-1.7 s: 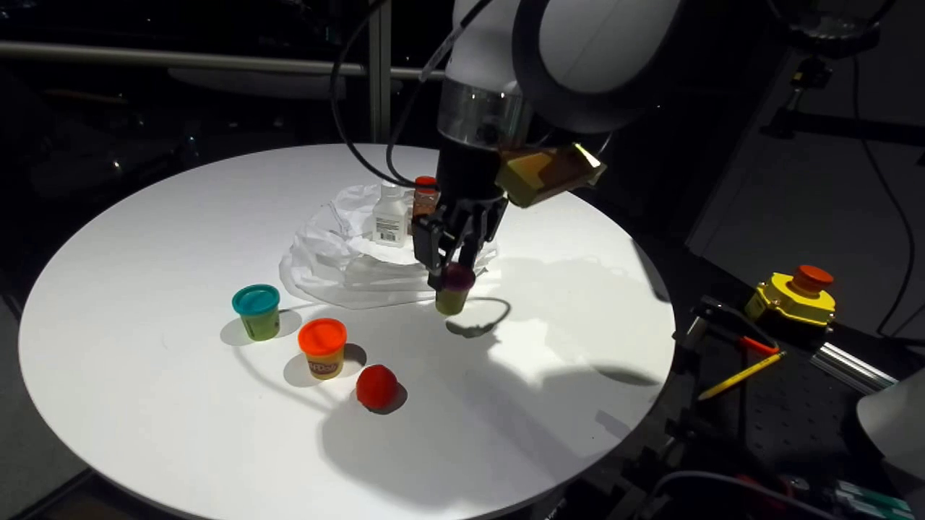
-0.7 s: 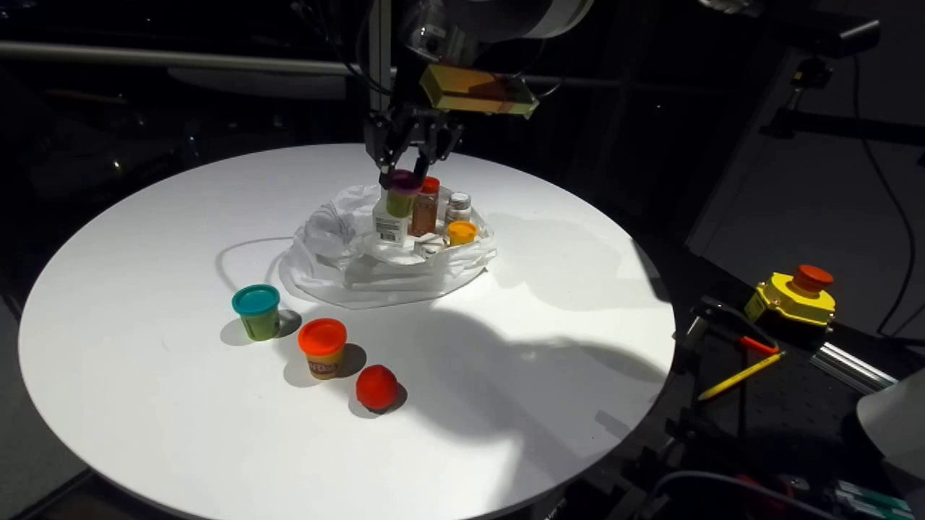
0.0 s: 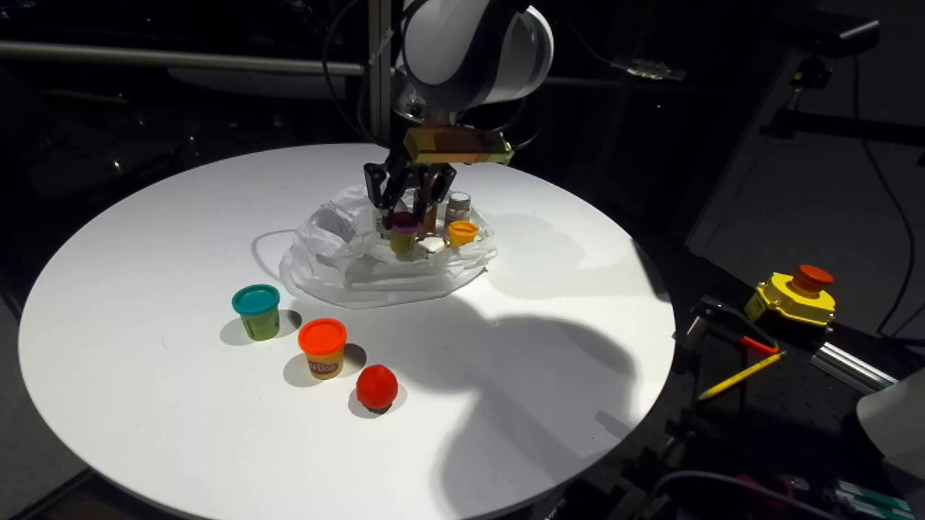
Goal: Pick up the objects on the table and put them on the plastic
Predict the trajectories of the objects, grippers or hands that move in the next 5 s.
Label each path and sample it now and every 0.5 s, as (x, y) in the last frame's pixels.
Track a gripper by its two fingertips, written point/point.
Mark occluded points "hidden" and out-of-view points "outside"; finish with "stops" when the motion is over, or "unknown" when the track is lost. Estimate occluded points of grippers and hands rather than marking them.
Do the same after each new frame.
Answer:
Play-Doh tub with red-orange lid: (324, 348) (324, 348) (324, 348) (324, 348) (324, 348) (324, 348) (324, 348) (324, 348) (324, 348) (319, 332) (328, 294)
gripper: (416, 223)/(389, 226) (415, 206)/(364, 214) (413, 201)/(360, 209) (415, 209)/(362, 218) (386, 234)/(325, 253) (345, 267)/(280, 296) (341, 306)/(282, 346) (336, 323)/(276, 370) (346, 331)/(290, 372) (342, 344)/(310, 366) (337, 288)/(301, 304)

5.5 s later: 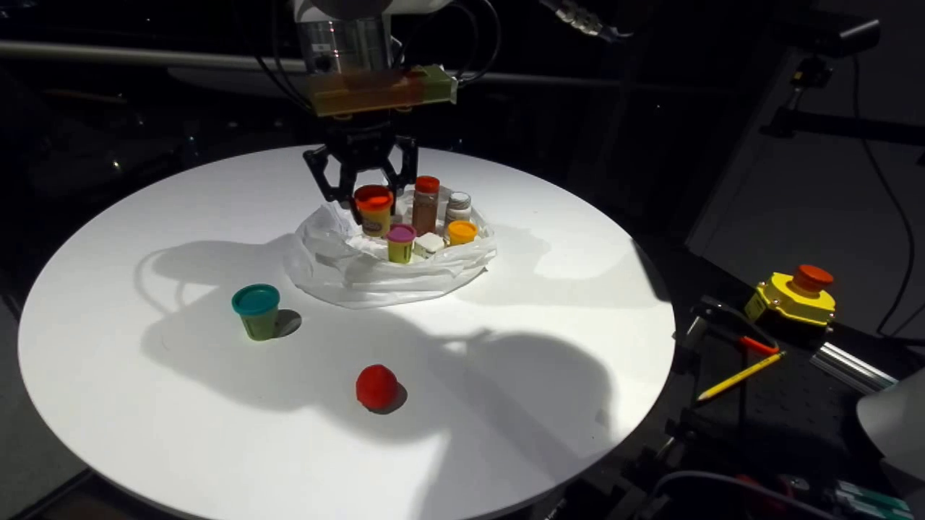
Play-Doh tub with red-orange lid: (374, 211) (360, 231) (356, 256) stops
green tub with teal lid: (257, 312) (257, 312) (257, 312) (257, 312) (257, 312) (257, 312) (257, 312) (259, 310) (252, 278) (273, 246) (316, 224)
gripper: (390, 215)/(360, 223) (387, 239)/(360, 247) (370, 236)/(327, 250) (349, 223)/(287, 243) (310, 228)/(243, 252) (290, 261)/(221, 289) (293, 284)/(227, 318) (284, 304)/(246, 325) (273, 287)/(239, 305) (305, 229)/(271, 243) (355, 214)/(325, 222)

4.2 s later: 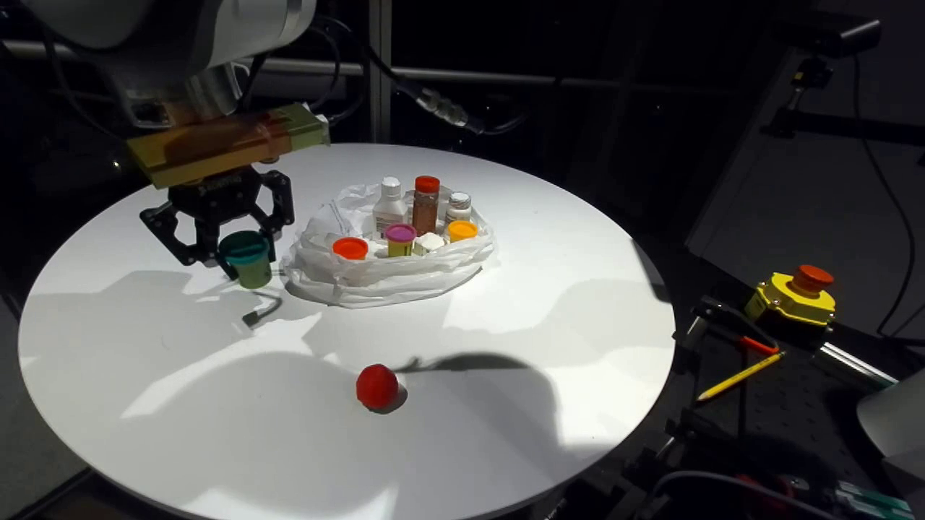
green tub with teal lid: (247, 259) (290, 237) (333, 215) (364, 211) (369, 234) (371, 238) (371, 240) (371, 240) hidden hidden hidden
gripper: (271, 261)/(235, 278) (333, 221)/(302, 233) (362, 207)/(333, 214) (379, 202)/(351, 208) (384, 194)/(337, 201) (374, 182)/(316, 189) (359, 201)/(286, 216) (392, 295)/(324, 322) (380, 330)/(309, 357) (386, 366)/(311, 398) (403, 376)/(330, 408)

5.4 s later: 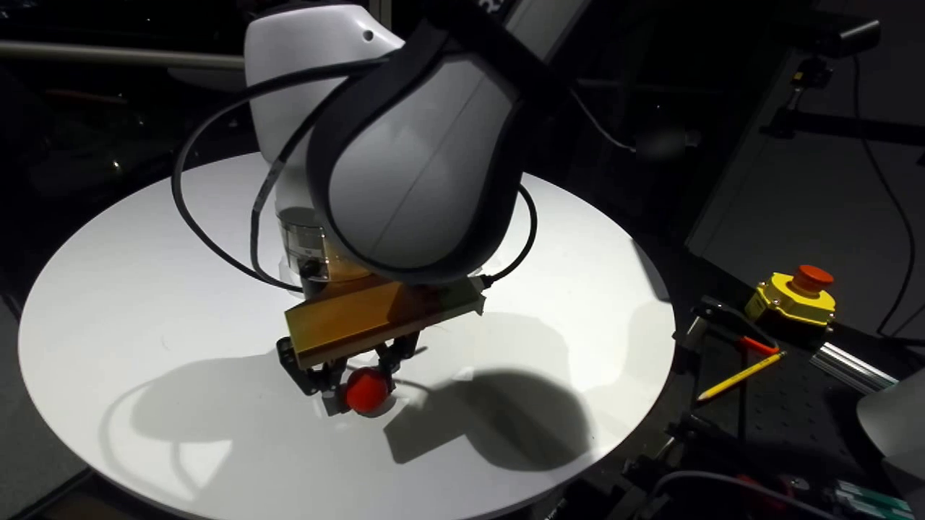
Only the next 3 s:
red ball: (366, 391) (371, 375) (383, 241) (418, 205) (402, 223) stops
gripper: (386, 386)/(343, 404) (389, 379)/(351, 393) (398, 249)/(366, 250) (432, 210)/(406, 207) (420, 201)/(383, 195) (418, 180)/(365, 166) (428, 209)/(365, 202)

